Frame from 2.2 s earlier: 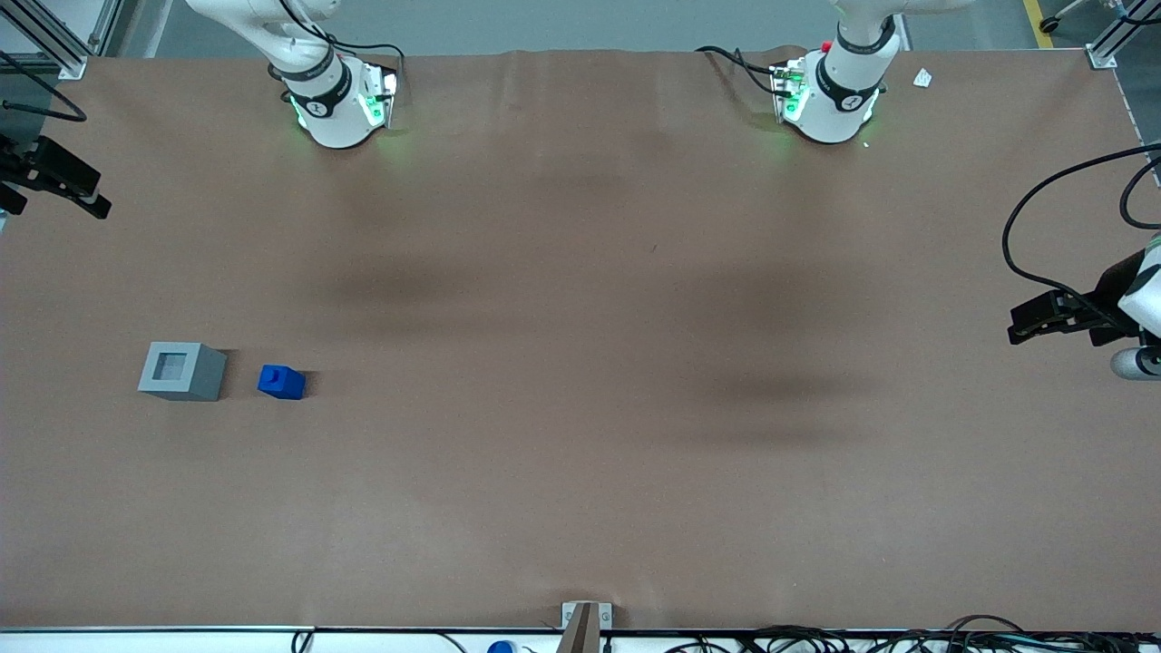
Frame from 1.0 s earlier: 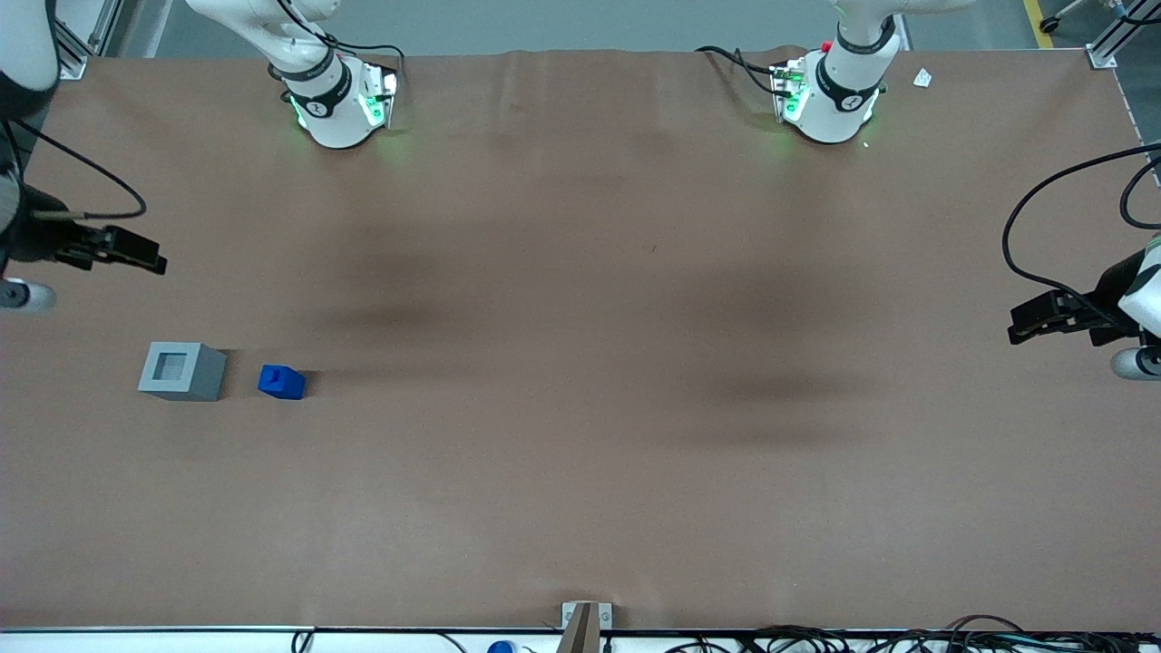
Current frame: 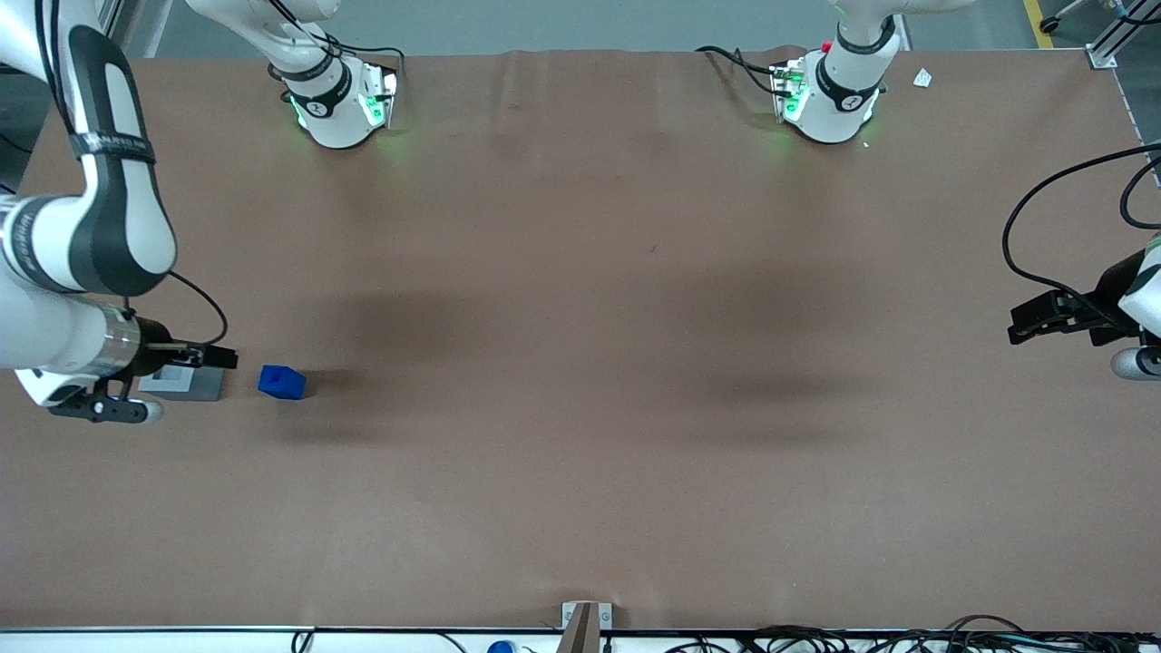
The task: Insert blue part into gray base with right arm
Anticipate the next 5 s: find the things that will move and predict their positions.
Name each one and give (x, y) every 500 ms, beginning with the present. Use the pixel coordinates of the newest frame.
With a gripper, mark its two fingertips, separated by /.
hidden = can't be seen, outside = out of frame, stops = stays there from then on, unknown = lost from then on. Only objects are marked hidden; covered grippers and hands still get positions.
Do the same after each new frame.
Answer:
blue part: (281, 381) (281, 381) (281, 381) (281, 381) (281, 383) (281, 384) (268, 388) (217, 397) (166, 385) (152, 372) (140, 360)
gripper: (178, 356)/(233, 361) (218, 370)/(267, 375) (242, 375)/(288, 381) (252, 378)/(297, 383) (259, 376)/(301, 381) (269, 376)/(295, 379) (259, 383)/(284, 386) (201, 388)/(227, 392) (147, 376)/(174, 380) (129, 362)/(157, 362) (123, 354)/(151, 354)

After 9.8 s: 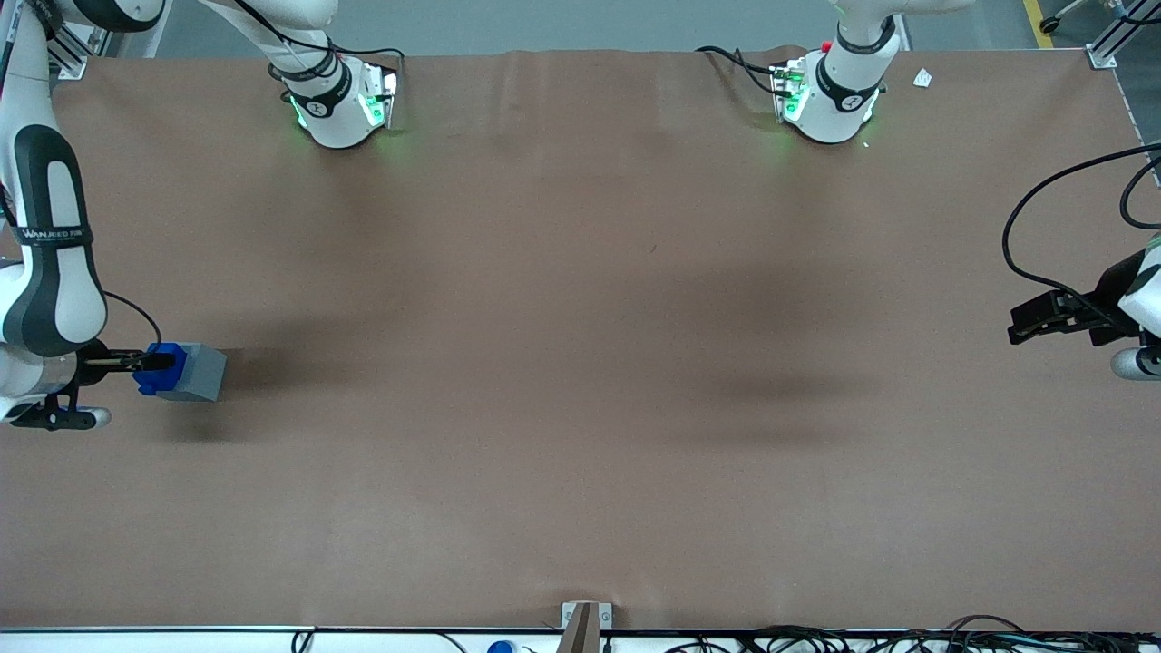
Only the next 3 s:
gripper: (131, 358)/(173, 359) (119, 362)/(167, 363) (74, 355)/(132, 355) (54, 326)/(120, 327) (38, 281)/(109, 285) (14, 267)/(88, 273) (16, 263)/(91, 268)

